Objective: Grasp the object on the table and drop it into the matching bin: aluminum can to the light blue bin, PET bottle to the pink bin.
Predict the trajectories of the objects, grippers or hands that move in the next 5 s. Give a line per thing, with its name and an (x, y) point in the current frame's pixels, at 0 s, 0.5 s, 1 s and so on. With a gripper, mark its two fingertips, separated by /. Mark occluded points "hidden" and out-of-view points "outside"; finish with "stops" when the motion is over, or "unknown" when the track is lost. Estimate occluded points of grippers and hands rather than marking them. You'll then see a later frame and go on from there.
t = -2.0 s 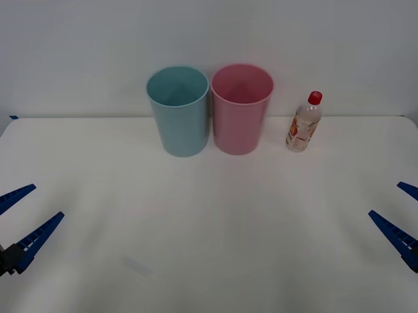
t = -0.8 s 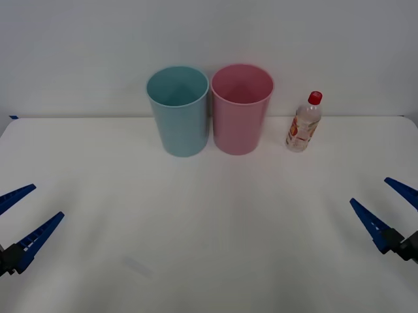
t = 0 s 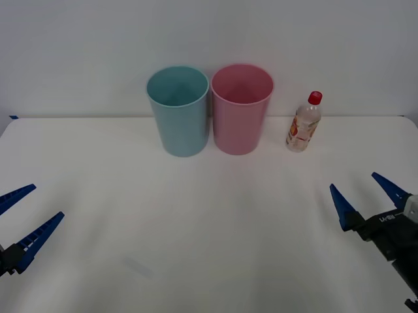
PET bottle with red cap: (304, 124) (304, 124) (304, 124) (304, 124) (304, 124) (304, 124) (304, 123) (303, 120) (306, 114) (324, 107) (340, 88)
robot's right gripper: (335, 187)/(373, 177) (319, 175)/(356, 167) (306, 160)/(341, 153) (295, 143)/(328, 138) (288, 132)/(320, 128) (283, 123)/(316, 120) (287, 122)/(313, 119) (296, 121)/(304, 120) (296, 114)/(304, 113) (316, 107)/(325, 106) (328, 90)/(336, 88)

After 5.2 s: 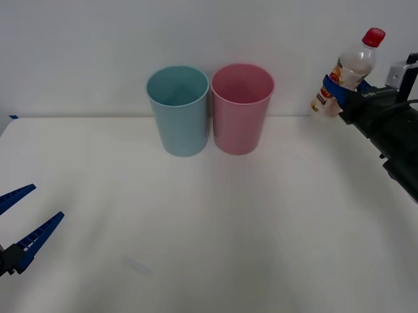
PET bottle with red cap: (345, 77) (318, 56) (292, 36) (271, 29) (253, 31) (249, 72) (244, 119) stops
robot's right gripper: (332, 75)/(340, 74) (320, 38)/(328, 37) (281, 24)/(289, 22) (252, 26)/(260, 24) (242, 32)/(250, 29) (230, 38)/(261, 30) (244, 45)/(276, 36) (278, 66)/(310, 54) (318, 112)/(349, 96) (352, 162)/(384, 137) (378, 202)/(407, 175)

